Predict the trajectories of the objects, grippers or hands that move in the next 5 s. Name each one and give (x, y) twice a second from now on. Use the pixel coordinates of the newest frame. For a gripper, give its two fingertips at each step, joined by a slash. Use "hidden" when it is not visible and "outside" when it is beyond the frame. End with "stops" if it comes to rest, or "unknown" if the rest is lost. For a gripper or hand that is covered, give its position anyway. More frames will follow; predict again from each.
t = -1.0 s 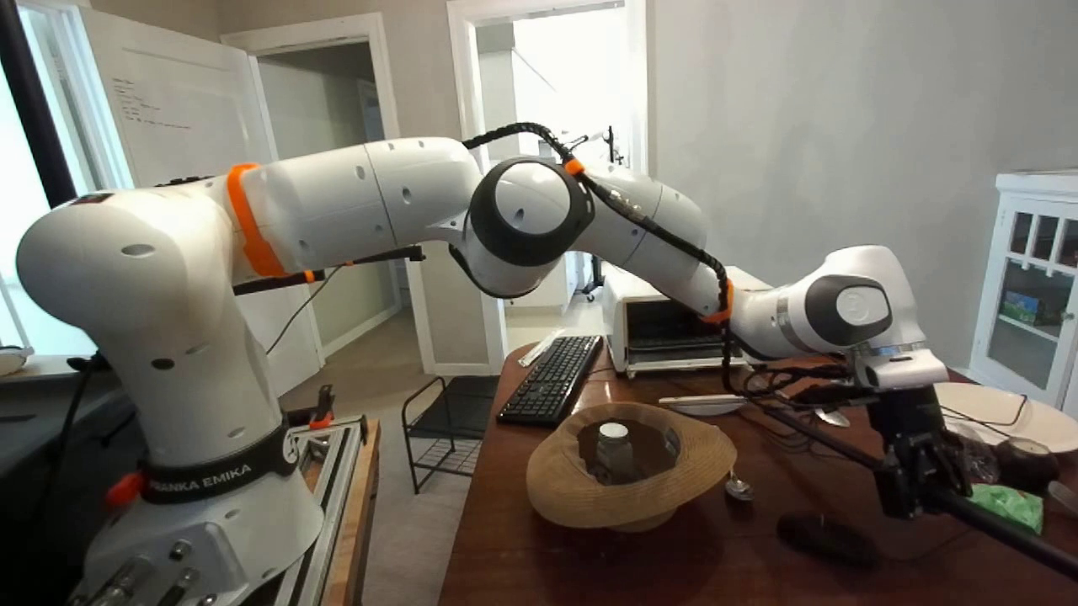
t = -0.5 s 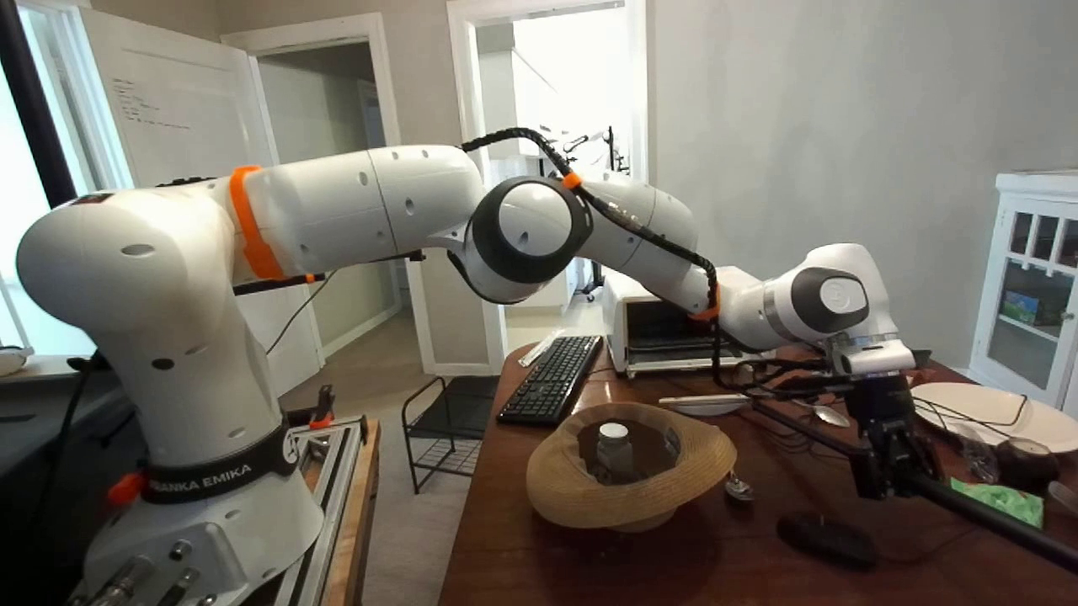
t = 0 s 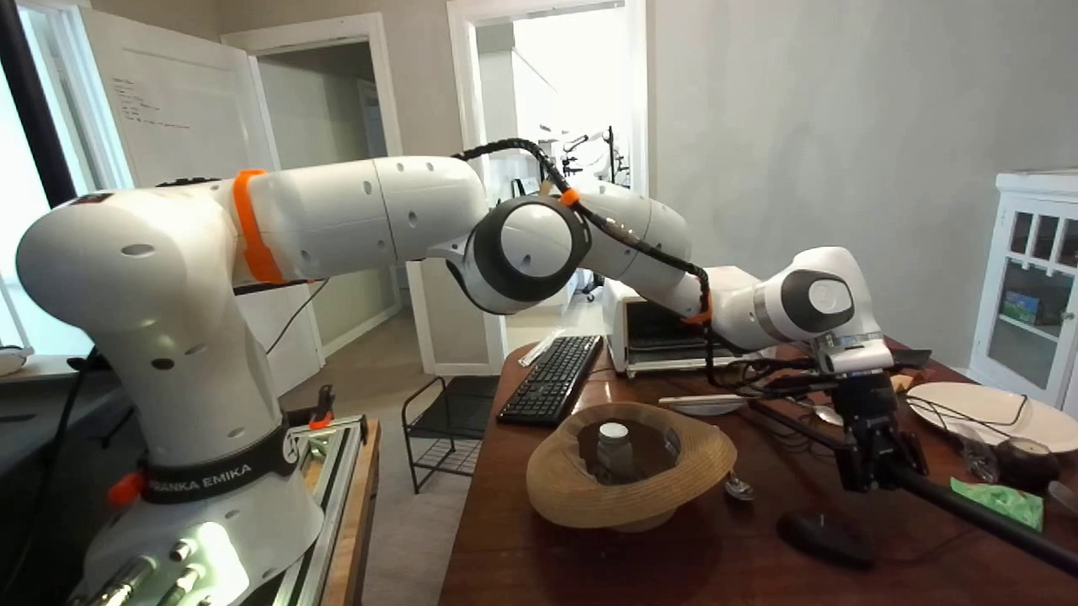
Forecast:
long black rod: (913, 480) (902, 473) (911, 430) (922, 384) (913, 391) (902, 402) (907, 412) (952, 416) (979, 438) (976, 495) (959, 528)
gripper: (899, 509)/(899, 509) (865, 487)/(865, 487) (863, 454)/(863, 454) (853, 417)/(853, 417) (819, 404)/(819, 404) (802, 392)/(802, 392) (883, 434)/(883, 434) (996, 489)/(996, 489) outside (1030, 602)/(1030, 602) outside

